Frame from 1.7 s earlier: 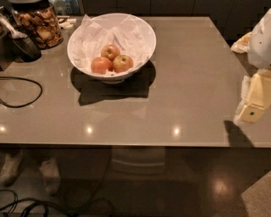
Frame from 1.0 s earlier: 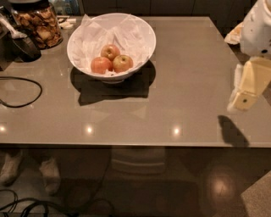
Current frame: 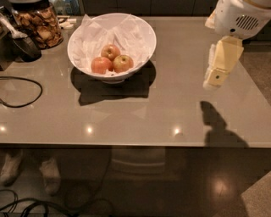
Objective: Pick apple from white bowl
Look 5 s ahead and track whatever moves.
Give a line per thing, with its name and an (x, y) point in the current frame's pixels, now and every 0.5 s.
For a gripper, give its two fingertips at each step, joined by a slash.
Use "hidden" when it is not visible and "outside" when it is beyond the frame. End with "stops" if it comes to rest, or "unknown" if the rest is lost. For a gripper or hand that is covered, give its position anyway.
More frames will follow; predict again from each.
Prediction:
robot gripper with yellow fingers: (210, 87)/(207, 25) (191, 81)/(190, 29) (178, 75)/(177, 31) (170, 70)/(169, 31) (166, 67)/(166, 31) (160, 63)/(161, 30) (148, 58)/(151, 29) (138, 55)/(141, 30) (132, 55)/(136, 32) (127, 56)/(131, 34) (126, 58)/(130, 37)

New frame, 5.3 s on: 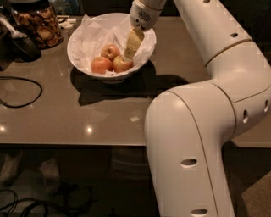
robot gripper with yellow fingers: (127, 61)/(131, 39) (126, 64)/(129, 43) (124, 68)/(127, 46) (122, 70)/(126, 48) (122, 70)/(126, 49) (123, 70)/(126, 49) (123, 70)/(126, 49) (124, 70)/(127, 50) (123, 70)/(126, 50) (123, 71)/(126, 52) (123, 72)/(125, 53)

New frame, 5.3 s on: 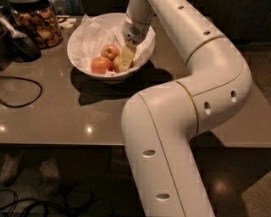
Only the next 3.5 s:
yellow-red apple: (123, 64) (123, 64) (123, 64) (123, 60) (123, 56) (123, 51) (123, 45) (122, 42)
robot gripper with yellow fingers: (123, 72)/(125, 53) (124, 73)/(126, 56) (124, 72)/(126, 58) (124, 69)/(126, 55) (124, 66)/(126, 52) (124, 62)/(126, 48) (124, 57)/(126, 43) (124, 54)/(127, 39)

